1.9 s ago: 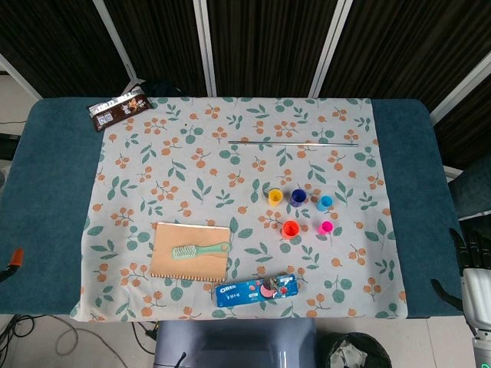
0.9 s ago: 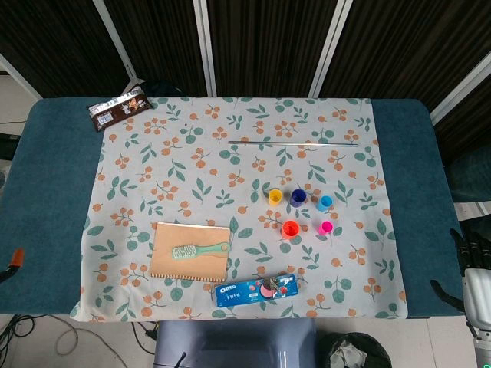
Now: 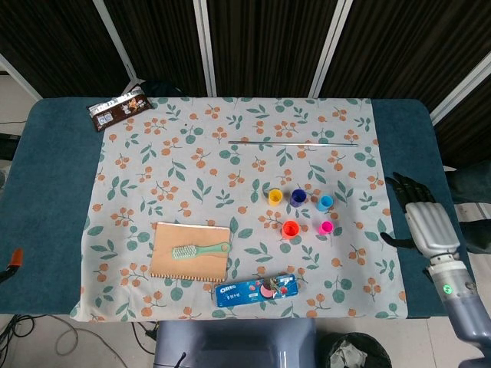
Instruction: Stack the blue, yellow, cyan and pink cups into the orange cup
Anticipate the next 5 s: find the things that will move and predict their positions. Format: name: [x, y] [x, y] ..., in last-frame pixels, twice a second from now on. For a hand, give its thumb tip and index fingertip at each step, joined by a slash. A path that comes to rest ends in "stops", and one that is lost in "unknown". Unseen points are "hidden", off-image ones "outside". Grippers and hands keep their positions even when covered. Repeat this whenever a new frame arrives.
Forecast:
dark blue cup: [298, 198] [298, 198] [298, 198] [298, 198] [298, 198] [297, 198] [296, 197] [293, 200] [290, 220] [289, 228] [287, 230]
right robot hand: [383, 235]/[387, 179] [322, 199]/[319, 163] [308, 205]/[305, 174] [305, 207]/[302, 179] [301, 207]/[298, 183] [298, 204]/[296, 187] [296, 203]/[295, 188] [294, 208]/[292, 192] [292, 228]/[288, 211] [292, 236]/[287, 219] [292, 238]/[283, 207]

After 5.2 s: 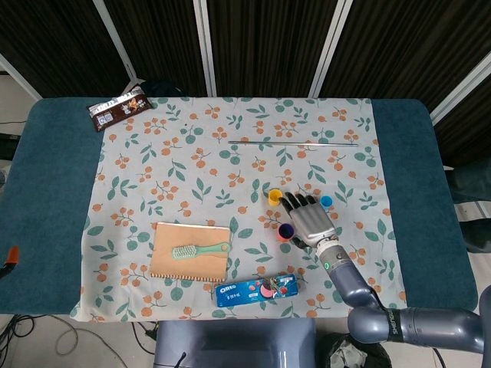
yellow cup: [275, 197] [275, 197] [275, 197] [275, 197] [275, 198] [273, 197] [278, 202] [294, 220] [295, 228] [288, 228] [288, 230]
right robot hand: [293, 238]/[281, 199] [287, 215]/[278, 180] [279, 205]/[275, 178] [274, 204]/[272, 185] [276, 205]/[273, 189] [275, 205]/[272, 189] [281, 210]/[277, 193] [297, 228]/[292, 211] [298, 236]/[294, 219] [292, 236]/[287, 219] [294, 235]/[286, 208]

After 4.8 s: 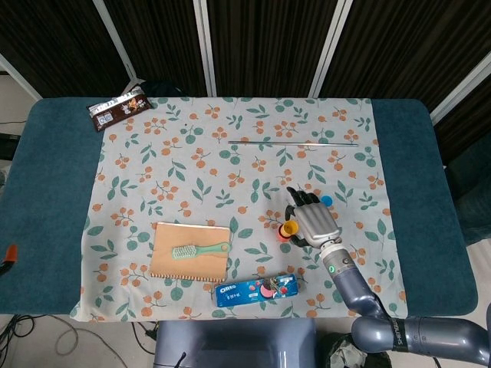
cyan cup: [325, 203] [325, 203] [325, 203] [325, 203] [325, 203] [325, 203] [325, 203] [325, 204] [322, 203] [311, 210] [295, 224]
right robot hand: [292, 237]/[288, 219] [295, 232]/[283, 192] [324, 195]/[320, 163] [327, 206]/[322, 176] [328, 212]/[323, 184] [328, 212]/[325, 189] [327, 211]/[325, 192] [325, 211]/[324, 194] [322, 210]/[321, 195] [312, 217]/[309, 202] [298, 231]/[293, 215]

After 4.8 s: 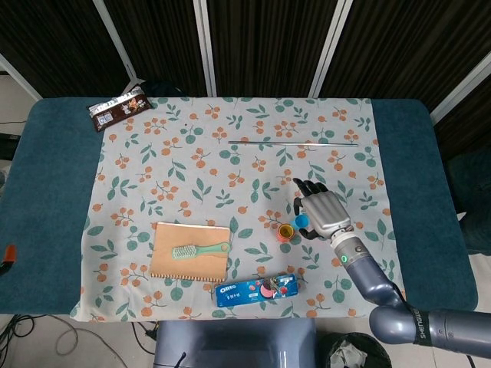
cyan cup: [299, 222] [290, 226] [290, 228] [286, 230] stops
right robot hand: [302, 230]/[297, 214] [293, 233]/[288, 217] [292, 236]/[288, 220] [293, 237]/[281, 204] [304, 237]/[293, 204] [318, 236]/[311, 209] [323, 237]/[318, 218] [325, 235]/[320, 219] [326, 235]/[323, 220] [327, 234]/[324, 220] [324, 232]/[321, 218]

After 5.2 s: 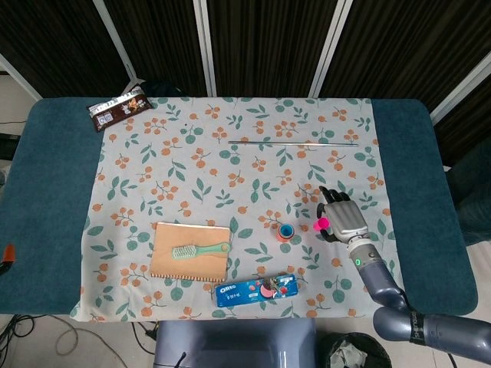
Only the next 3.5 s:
pink cup: [321, 224] [304, 219] [294, 224] [290, 226] [288, 229] stops
right robot hand: [322, 231]/[319, 217] [306, 227]/[302, 212] [297, 231]/[292, 216] [294, 233]/[289, 219] [294, 235]/[285, 211] [295, 231]/[282, 197] [352, 217]/[350, 165] [401, 273]/[407, 225]

